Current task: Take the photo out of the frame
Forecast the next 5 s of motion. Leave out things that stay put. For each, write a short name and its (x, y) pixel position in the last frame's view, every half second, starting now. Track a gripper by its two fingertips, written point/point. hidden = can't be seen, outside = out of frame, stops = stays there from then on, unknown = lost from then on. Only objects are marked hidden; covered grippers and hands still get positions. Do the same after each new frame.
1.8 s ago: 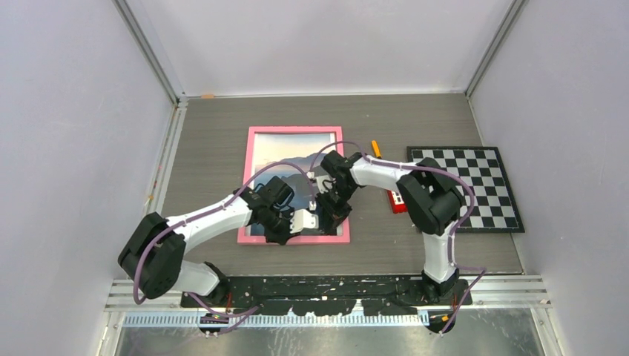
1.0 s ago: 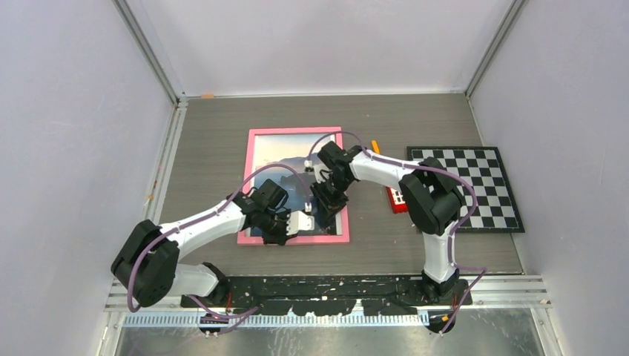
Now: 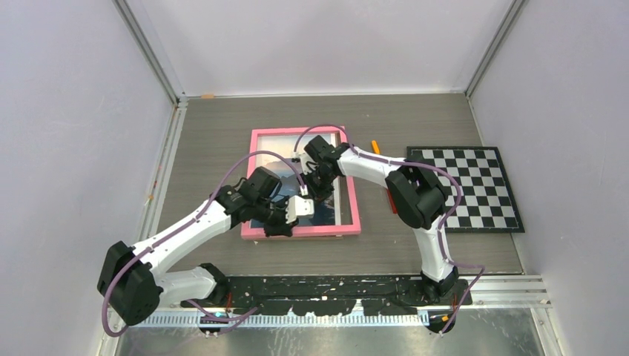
pink picture frame: (300, 181) (299, 178) (298, 177) (297, 175) (299, 172) (299, 170) (299, 169) (299, 168) (300, 163) (300, 155) (299, 150)
robot's left gripper: (292, 228)/(292, 232) (289, 227)/(289, 231) (288, 220)/(288, 236) (290, 219)/(291, 236) (293, 219)/(294, 232) (293, 213)/(295, 227) (295, 211)/(297, 231) (296, 212)/(298, 230) (297, 211)/(299, 224) (296, 200)/(299, 212) (282, 189)/(292, 206)
robot's right gripper: (310, 209)/(315, 206) (306, 201)/(316, 195) (324, 201)/(336, 197) (336, 200)/(349, 198) (342, 203)/(354, 201) (344, 206)/(356, 204) (346, 209)/(358, 207) (347, 211)/(359, 209) (348, 211)/(360, 210) (349, 214)/(361, 213) (344, 217)/(354, 218)

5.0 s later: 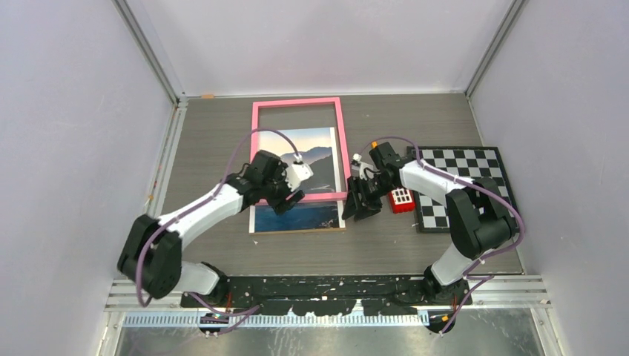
robot's left gripper: (282, 189)/(292, 206) (253, 210)/(273, 209) (242, 220)/(260, 211) (249, 222)/(259, 216) (248, 223)/(261, 215) (248, 223)/(261, 215) (248, 223)/(262, 214) (247, 219)/(259, 212) (247, 224)/(259, 218) stops

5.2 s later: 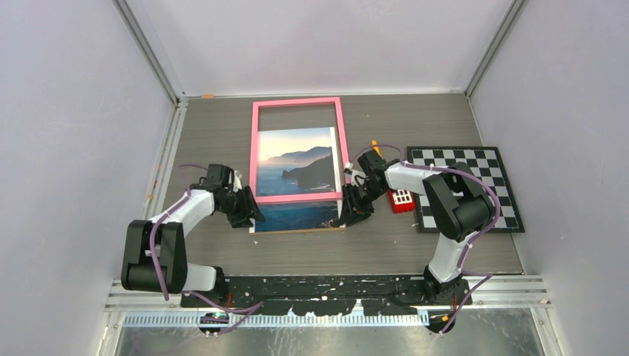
robot's left gripper: (253, 224)/(264, 219) (267, 225)/(276, 220) (273, 224)/(281, 219) (291, 222)/(298, 219) (312, 217)/(319, 216) (316, 215)/(324, 214) (316, 214)/(324, 214) (307, 210)/(320, 212) stops
robot's right gripper: (340, 223)/(347, 224) (338, 223)/(345, 225) (341, 221)/(350, 222) (339, 220)/(344, 222) (342, 222)/(342, 222) (342, 222)/(342, 222) (337, 214)/(337, 215) (336, 214)/(340, 216) (337, 218)/(346, 222) stops

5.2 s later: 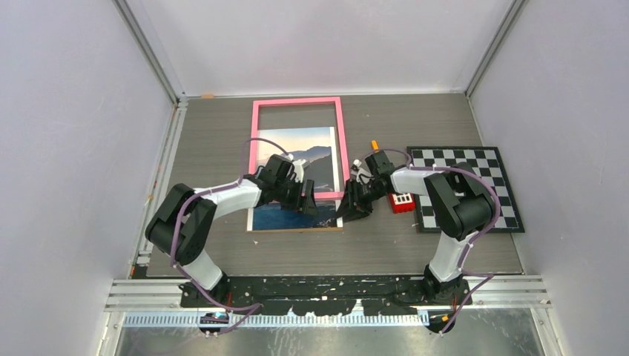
coastal landscape photo: (295, 177) (295, 177) (295, 177) (295, 177) (294, 175) (294, 174) (294, 174) (294, 174) (294, 174) (294, 177) (294, 192)
robot's left gripper: (304, 211)/(317, 214) (304, 211)/(318, 213) (304, 211)/(318, 213) (304, 211)/(317, 214) (304, 210)/(312, 228) (316, 209)/(319, 230) (321, 204)/(324, 223) (309, 204)/(310, 220) (295, 207)/(295, 218) (292, 214)/(292, 215) (287, 228)/(287, 228)
robot's right gripper: (336, 216)/(343, 220) (335, 216)/(339, 218) (337, 220)/(340, 221) (336, 220)/(336, 221) (333, 215)/(333, 216) (333, 212)/(333, 212) (333, 211)/(333, 211) (333, 211)/(334, 211) (334, 212)/(334, 212) (335, 210)/(343, 218) (349, 204)/(358, 209)

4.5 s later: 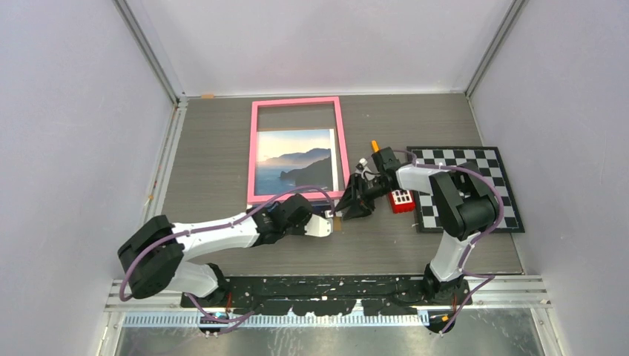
pink picture frame: (298, 148) (299, 149) (299, 149) (299, 149) (299, 149) (299, 149) (296, 156) (294, 170) stops
coastal landscape photo: (294, 177) (294, 193) (292, 201) (281, 197) (270, 154) (270, 89) (278, 92) (283, 132) (286, 156) (293, 164) (294, 170)
robot's left gripper: (292, 215)/(292, 215) (286, 228)/(286, 229) (269, 227)/(269, 228) (240, 188)/(241, 189) (235, 125)/(235, 126) (244, 65)/(244, 65) (262, 92)/(263, 92) (281, 170)/(281, 170) (286, 193)/(286, 194) (291, 197)/(291, 199) (283, 188)/(285, 213)
robot's right gripper: (336, 209)/(344, 217) (350, 204)/(358, 209) (351, 188)/(360, 190) (352, 172)/(364, 174) (348, 155)/(362, 158) (342, 168)/(353, 171) (340, 191)/(347, 193) (339, 210)/(347, 210) (344, 205)/(356, 207) (351, 201)/(366, 203) (350, 179)/(370, 179)

